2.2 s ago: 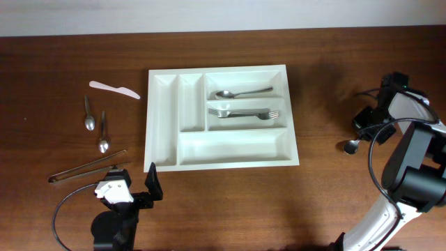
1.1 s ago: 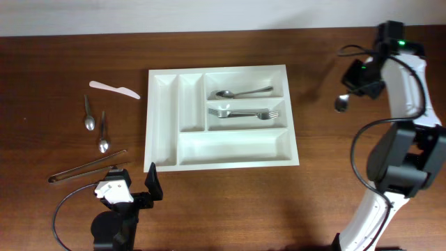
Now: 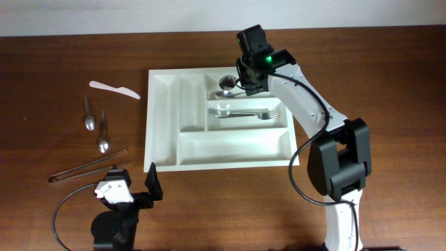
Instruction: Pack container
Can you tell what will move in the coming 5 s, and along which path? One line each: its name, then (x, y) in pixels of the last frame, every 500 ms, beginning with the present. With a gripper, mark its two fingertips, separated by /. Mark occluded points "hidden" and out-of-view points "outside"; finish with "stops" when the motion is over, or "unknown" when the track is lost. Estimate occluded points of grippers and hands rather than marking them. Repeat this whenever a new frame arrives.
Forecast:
robot's left gripper: (117, 168)/(152, 164) (117, 168)/(152, 164) (117, 168)/(152, 164) (117, 168)/(152, 164) (106, 162)/(143, 157) (76, 131)/(121, 120) (135, 125)/(171, 128) (81, 175)/(106, 141) (62, 199)/(65, 164) (63, 191)/(67, 157) (83, 188)/(91, 159)
robot's right gripper: (246, 77)/(246, 77) (245, 61)/(251, 78) (299, 60)/(326, 76) (348, 78)/(383, 85) (345, 78)/(379, 84) stops

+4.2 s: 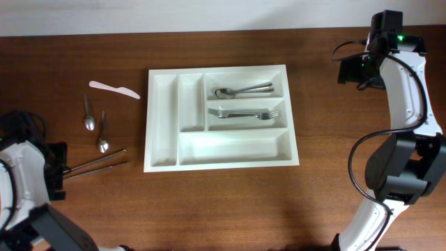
metal tongs: (88, 169) (88, 169) (89, 169) (89, 169) (88, 170) (81, 140) (121, 96) (205, 116) (228, 147) stops
robot's left gripper: (57, 198)/(59, 163) (70, 190)/(75, 157) (90, 184)/(97, 162) (95, 174)/(96, 169) (94, 173)/(95, 171) (64, 148)/(66, 145) (126, 91)/(128, 90) (215, 131)/(216, 134) (223, 149)/(223, 151) (226, 127)/(227, 146) (192, 51)/(210, 67)

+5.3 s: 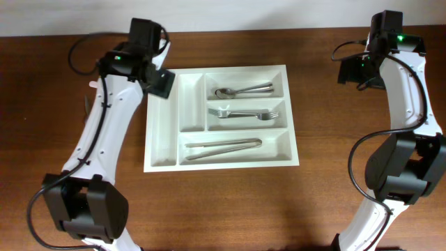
small metal teaspoon: hidden hidden (103, 136) (103, 136) (103, 136) (103, 136) (108, 123) (116, 108) (157, 94) (163, 99) (166, 105)
robot's left gripper: (128, 77)/(162, 88) (85, 118)/(112, 112) (94, 141)/(118, 133) (94, 133)/(117, 126) (94, 137)/(120, 129) (102, 135)/(107, 133) (106, 135)/(106, 135) (118, 105)/(118, 105) (165, 94)/(165, 94) (174, 98)/(174, 98) (150, 102)/(163, 100)

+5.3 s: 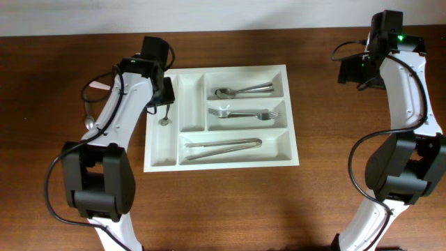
small metal teaspoon: (88, 116) (88, 116) (88, 116) (88, 116) (89, 116) (90, 116) (100, 109) (128, 87) (150, 94) (163, 104) (165, 107)
robot's left gripper: (147, 102)/(163, 99) (75, 109)/(93, 98) (78, 108)/(96, 97) (78, 115)/(93, 106) (79, 112)/(94, 104) (91, 113)/(92, 113) (97, 116)/(97, 116) (133, 83)/(133, 83) (154, 91)/(154, 91) (158, 105)/(171, 103) (153, 95)/(172, 91)

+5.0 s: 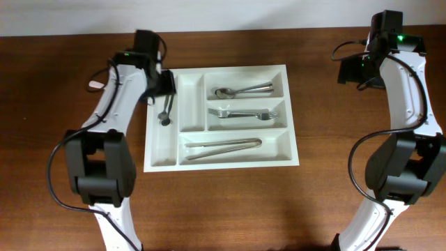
pink plastic knife: (115, 89) (115, 89) (115, 89) (115, 89) (116, 91) (114, 103) (113, 110) (113, 111) (105, 98) (125, 90) (146, 82)
robot's left gripper: (150, 92)/(170, 88) (101, 72)/(116, 54) (99, 96)/(109, 77) (94, 99)/(103, 82) (98, 99)/(104, 88) (100, 112)/(107, 102) (104, 109)/(105, 107) (103, 108)/(104, 106) (95, 92)/(98, 90) (93, 80)/(95, 78) (115, 59)/(118, 57)

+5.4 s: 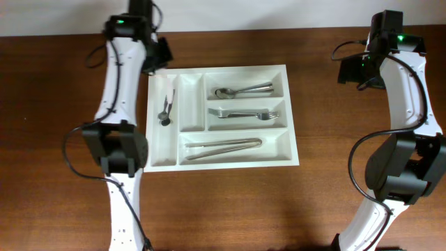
pink plastic knife: (162, 75) (186, 94) (191, 102) (192, 105) stops
robot's left gripper: (163, 67)/(167, 66) (188, 84)/(191, 84) (184, 85)/(192, 85) (176, 83)/(197, 83) (105, 85)/(137, 76) (87, 94)/(119, 82) (89, 90)/(121, 77) (47, 9)/outside (72, 83)/(111, 68) (111, 143)/(151, 142) (119, 164)/(156, 165)

